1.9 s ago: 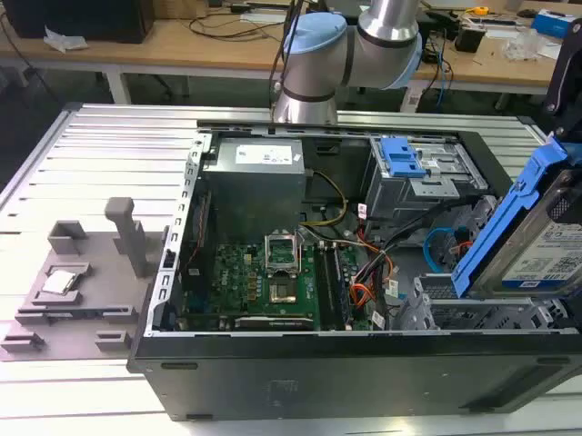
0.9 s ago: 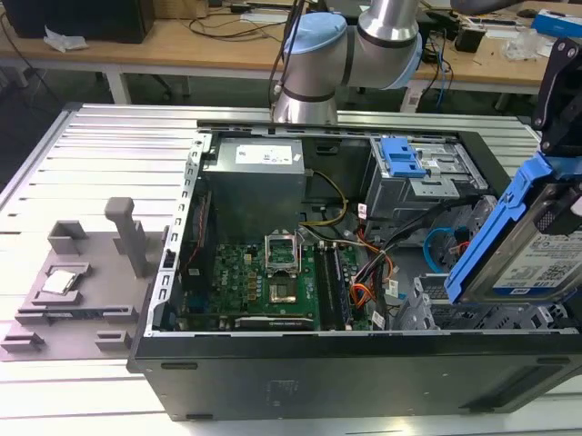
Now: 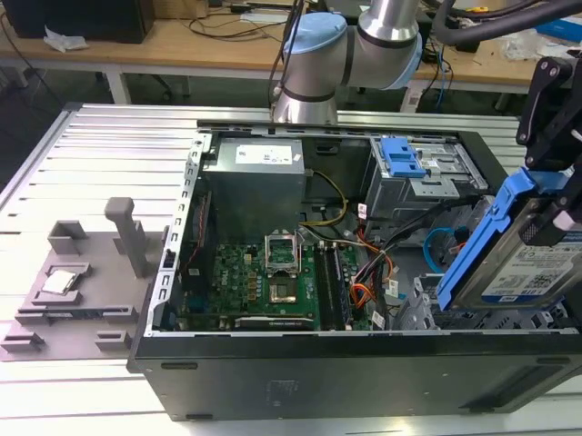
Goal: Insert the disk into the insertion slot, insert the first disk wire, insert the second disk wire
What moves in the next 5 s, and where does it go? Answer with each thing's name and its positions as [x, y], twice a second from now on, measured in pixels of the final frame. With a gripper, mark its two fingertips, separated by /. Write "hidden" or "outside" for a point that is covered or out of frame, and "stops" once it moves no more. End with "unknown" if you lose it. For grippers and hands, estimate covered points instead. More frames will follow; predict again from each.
hard disk in blue caddy: [532, 252] [529, 254] [525, 258] [523, 260] [518, 255] [512, 244] [509, 238] [509, 237] [508, 239] [506, 242] [503, 246]
gripper: [514, 209]/[531, 236] [511, 212]/[528, 239] [508, 216]/[524, 242] [505, 219]/[521, 245] [501, 216]/[517, 242] [494, 204]/[509, 229] [491, 197]/[505, 220] [493, 198]/[507, 221] [491, 201]/[505, 224] [487, 206]/[500, 229] [485, 210]/[498, 233]

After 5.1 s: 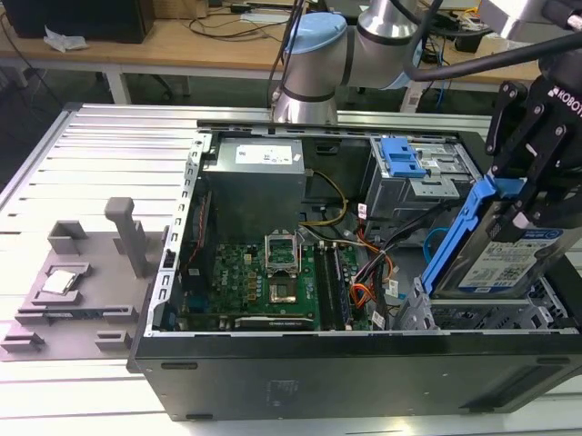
hard disk in blue caddy: [502, 247] [500, 250] [497, 254] [495, 257] [493, 260] [485, 272] [475, 289] [464, 306] [453, 323] stops
gripper: [484, 211]/[497, 234] [481, 215]/[494, 238] [479, 218]/[491, 241] [477, 220]/[490, 243] [475, 224]/[487, 247] [473, 227]/[485, 250] [471, 230]/[483, 253] [470, 232]/[481, 255] [468, 229]/[483, 258] [468, 229]/[483, 258] [473, 241]/[476, 248]

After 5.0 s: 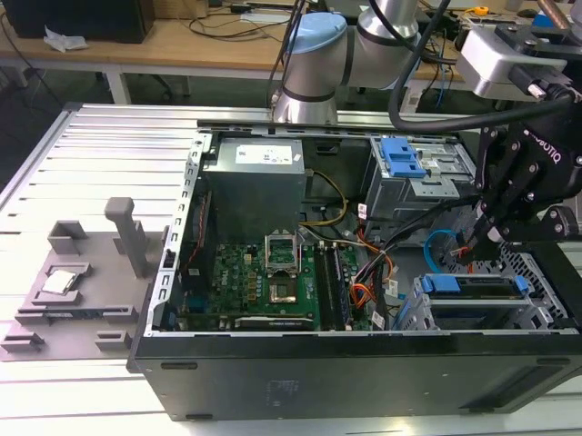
gripper: [473, 241]/[476, 248] [474, 244]/[475, 244] [475, 244]/[475, 244] [483, 244]/[483, 244] [486, 245]/[487, 245] [487, 252]/[488, 253] [491, 256]/[491, 257] [491, 257]/[491, 257] [491, 257]/[491, 257] [490, 255]/[493, 260] [486, 243]/[495, 260]

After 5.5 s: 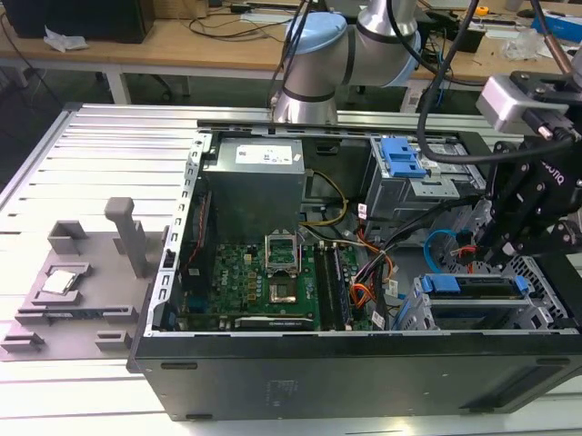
gripper: [484, 241]/[493, 256] [482, 245]/[490, 260] [482, 246]/[489, 260] [484, 250]/[487, 255] [484, 250]/[487, 255] [484, 251]/[487, 256] [487, 255]/[489, 261] [489, 260]/[492, 266] [491, 264]/[494, 270] [493, 267]/[495, 272] [494, 269]/[496, 274]

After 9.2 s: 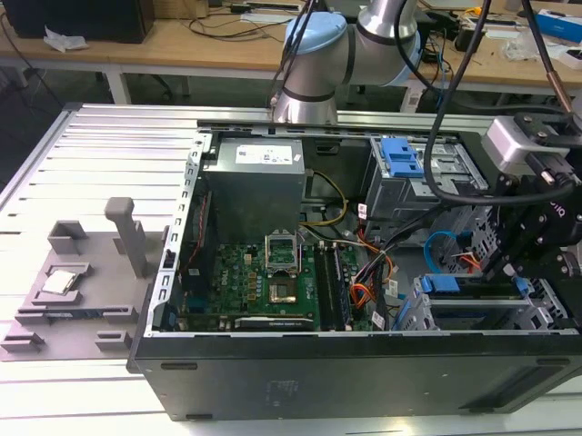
gripper: [489, 272]/[491, 277] [488, 273]/[490, 278] [486, 270]/[491, 281] [488, 267]/[494, 278] [498, 255]/[504, 266] [506, 245]/[513, 256] [519, 237]/[520, 237] [524, 232]/[524, 232] [524, 232]/[524, 232] [524, 231]/[524, 232] [521, 227]/[527, 237]

